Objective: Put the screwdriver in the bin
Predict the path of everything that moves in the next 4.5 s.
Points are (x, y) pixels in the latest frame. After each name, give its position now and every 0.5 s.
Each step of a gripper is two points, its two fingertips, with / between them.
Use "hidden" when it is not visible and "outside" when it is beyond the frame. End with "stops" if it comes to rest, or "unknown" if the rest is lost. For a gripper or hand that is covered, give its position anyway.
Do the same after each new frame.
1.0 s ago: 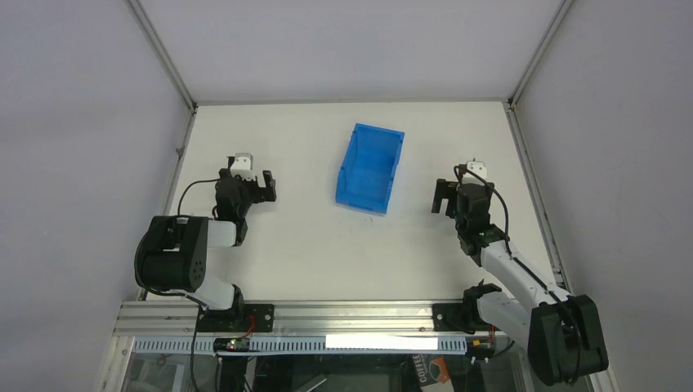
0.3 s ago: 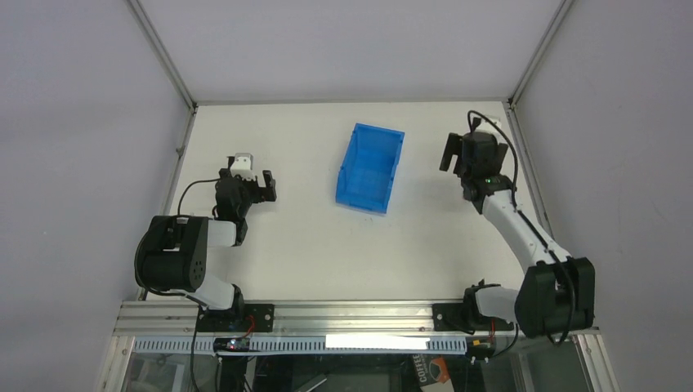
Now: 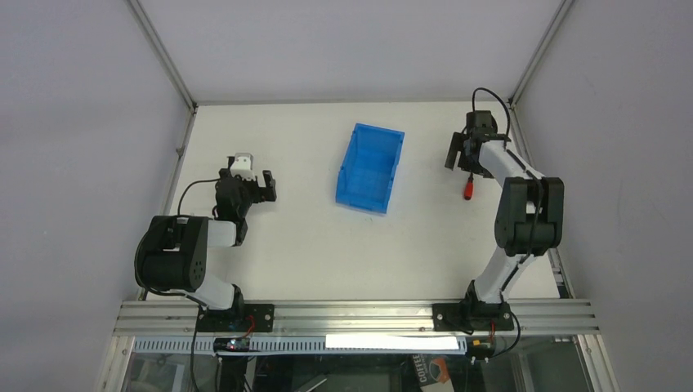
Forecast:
red-handled screwdriver: (470, 182) (469, 181) (463, 172) (443, 148) (378, 150) (367, 165) (364, 174) stops
right gripper: (448, 168)/(488, 177) (458, 183)/(480, 188) (459, 176)/(467, 178) (439, 155)/(447, 157) (375, 156)/(383, 156) (363, 171)/(372, 171) (358, 174)/(375, 175) (369, 157)/(407, 161) (420, 141)/(470, 145) (457, 153)/(508, 158)

